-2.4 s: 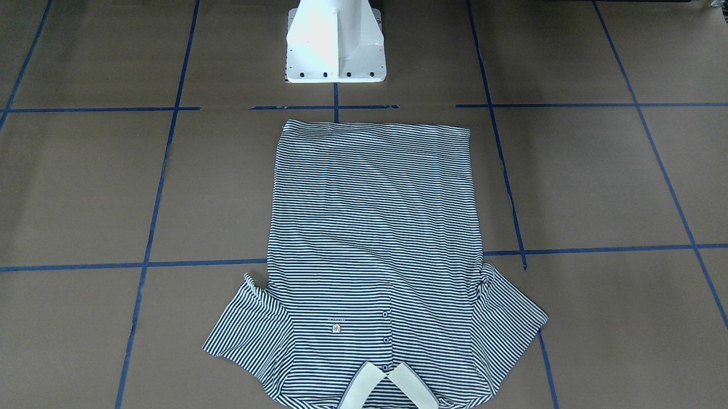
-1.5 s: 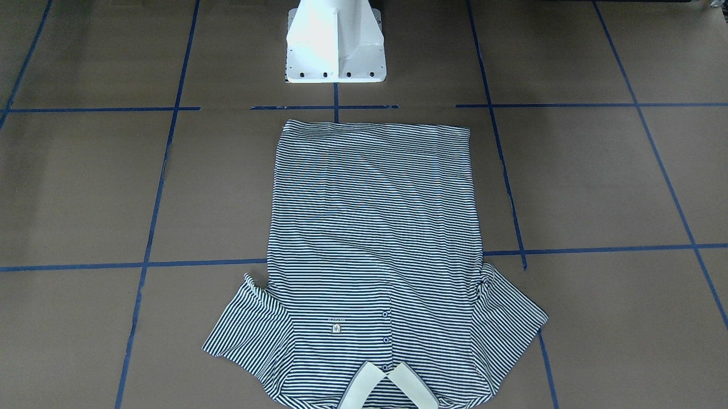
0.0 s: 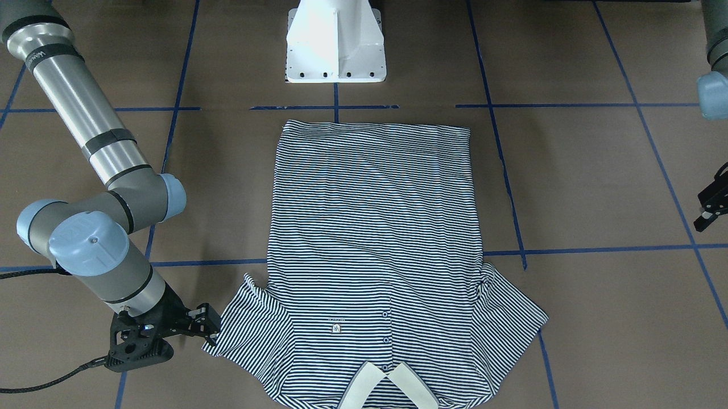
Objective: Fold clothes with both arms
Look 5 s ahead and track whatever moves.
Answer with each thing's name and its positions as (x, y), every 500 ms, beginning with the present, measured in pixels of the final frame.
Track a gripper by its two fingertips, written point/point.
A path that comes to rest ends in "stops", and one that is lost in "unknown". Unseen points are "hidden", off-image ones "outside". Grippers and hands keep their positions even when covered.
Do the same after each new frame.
robot's left gripper: outside/(700, 230) outside/(700, 231) outside/(700, 232) outside/(700, 233) outside/(699, 233) outside/(699, 234) outside/(699, 234) outside/(699, 234) (695, 263)/(643, 246) (625, 287)/(576, 280) (589, 317)/(545, 318)
robot's right gripper: (214, 344)/(171, 355) (223, 344)/(187, 353) (221, 346)/(193, 353) (223, 351)/(210, 354) (231, 349)/(231, 349) (302, 332)/(302, 332) (341, 330)/(341, 331) (359, 323)/(331, 332) (358, 318)/(309, 333) (241, 296)/(185, 314) (143, 248)/(80, 265)

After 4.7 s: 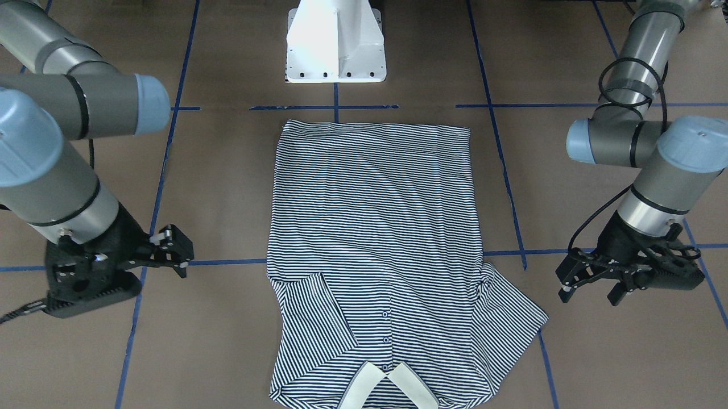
robot's left gripper: (611, 303)/(564, 299) (569, 319)/(528, 322) (555, 318)/(516, 321) (556, 318)/(520, 322) (549, 321)/(525, 323) (527, 321)/(526, 321) (474, 309)/(473, 309) (425, 327)/(424, 328) (423, 325)/(404, 330) (435, 281)/(397, 286) (484, 224)/(442, 221)
robot's right gripper: (186, 276)/(126, 295) (131, 237)/(70, 253) (129, 231)/(69, 246) (132, 232)/(72, 246) (132, 232)/(73, 247) (133, 232)/(74, 246) (134, 232)/(76, 247) (139, 229)/(80, 243) (142, 228)/(83, 242) (147, 213)/(90, 224) (218, 153)/(171, 153)

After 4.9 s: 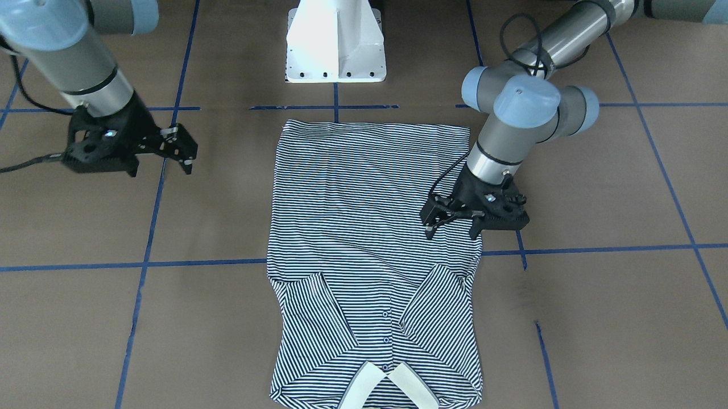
robot's left gripper: (469, 239)/(428, 238) (506, 206)/(462, 201) (511, 204)/(467, 200) (512, 204)/(468, 200) (513, 204)/(470, 200) (514, 204)/(470, 200) (515, 198)/(473, 198) (497, 156)/(464, 164) (478, 135)/(450, 147) (475, 128)/(448, 140) (476, 128)/(452, 139)
robot's right gripper: (190, 171)/(140, 174) (275, 124)/(236, 120) (296, 124)/(260, 118) (301, 131)/(267, 125) (302, 132)/(273, 127) (293, 130)/(288, 130) (292, 127)/(292, 127) (292, 117)/(292, 117) stops

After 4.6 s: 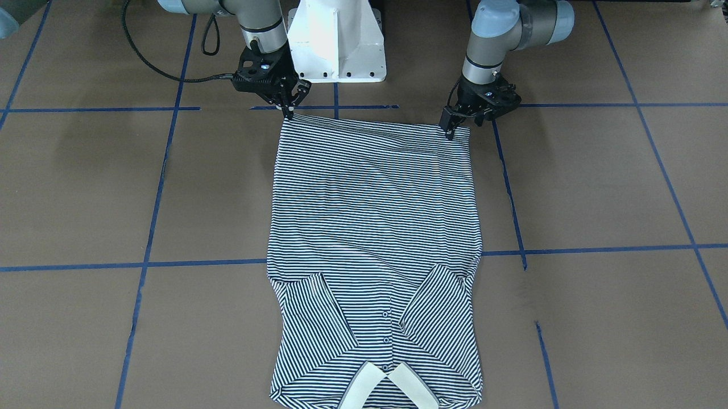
striped polo shirt with white collar: (375, 268) (375, 268) (375, 268) (373, 265) (369, 260) (358, 241) (348, 212) (344, 212) (344, 237) (346, 246) (349, 256)
robot's left gripper: (476, 127)/(449, 140) (476, 128)/(452, 139) (468, 131)/(454, 138) (459, 130)/(458, 130) (448, 114)/(447, 114) (431, 90)/(431, 90) (425, 63)/(425, 64) (422, 72)/(421, 72) (445, 140)/(444, 140) (454, 217)/(454, 217) (464, 273)/(463, 274)
robot's right gripper: (290, 118)/(290, 118) (291, 118)/(290, 118) (289, 120)/(288, 120) (287, 120)/(287, 120) (268, 113)/(267, 113) (255, 86)/(254, 86) (251, 54)/(251, 54) (243, 84)/(243, 84) (224, 165)/(224, 165) (241, 250)/(240, 250) (248, 306)/(248, 306)

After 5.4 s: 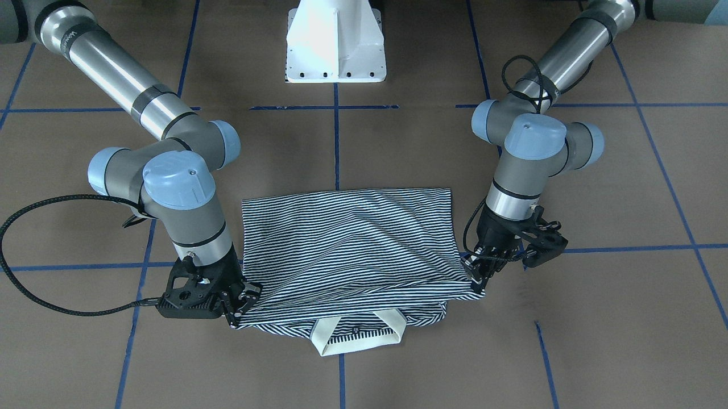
striped polo shirt with white collar: (351, 265) (351, 265) (351, 265) (350, 266) (350, 266) (350, 266) (350, 266) (350, 266) (350, 266) (336, 250) (303, 216)
robot's left gripper: (476, 292)/(476, 292) (471, 294)/(471, 294) (469, 295)/(467, 295) (488, 289)/(462, 299) (487, 260)/(452, 271) (491, 246)/(456, 257) (493, 246)/(458, 257) (493, 245)/(458, 255) (496, 245)/(461, 256) (494, 245)/(460, 255) (488, 239)/(453, 248)
robot's right gripper: (237, 324)/(236, 324) (237, 327)/(237, 327) (243, 326)/(230, 326) (254, 312)/(212, 313) (257, 233)/(216, 238) (261, 199)/(228, 204) (268, 203)/(241, 207) (265, 208)/(237, 212) (253, 213)/(247, 213) (245, 210)/(245, 210) (206, 157)/(205, 157)

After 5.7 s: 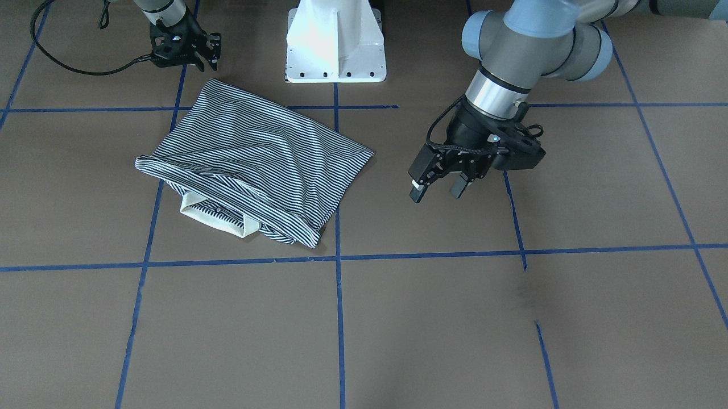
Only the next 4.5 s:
striped polo shirt with white collar: (256, 165) (256, 165) (256, 165) (256, 165) (256, 165) (256, 165) (258, 166) (284, 178) (310, 191) (333, 218)
robot's left gripper: (452, 198)/(415, 201) (396, 136)/(364, 144) (384, 137)/(355, 150) (383, 146)/(356, 161) (380, 147)/(354, 162) (372, 152)/(356, 161) (362, 156)/(361, 156) (379, 177)/(378, 178) (415, 239)/(415, 239) (406, 311)/(405, 311)
robot's right gripper: (214, 70)/(206, 71) (239, 80)/(206, 86) (225, 112)/(183, 122) (222, 124)/(177, 132) (223, 124)/(178, 132) (223, 122)/(178, 131) stops

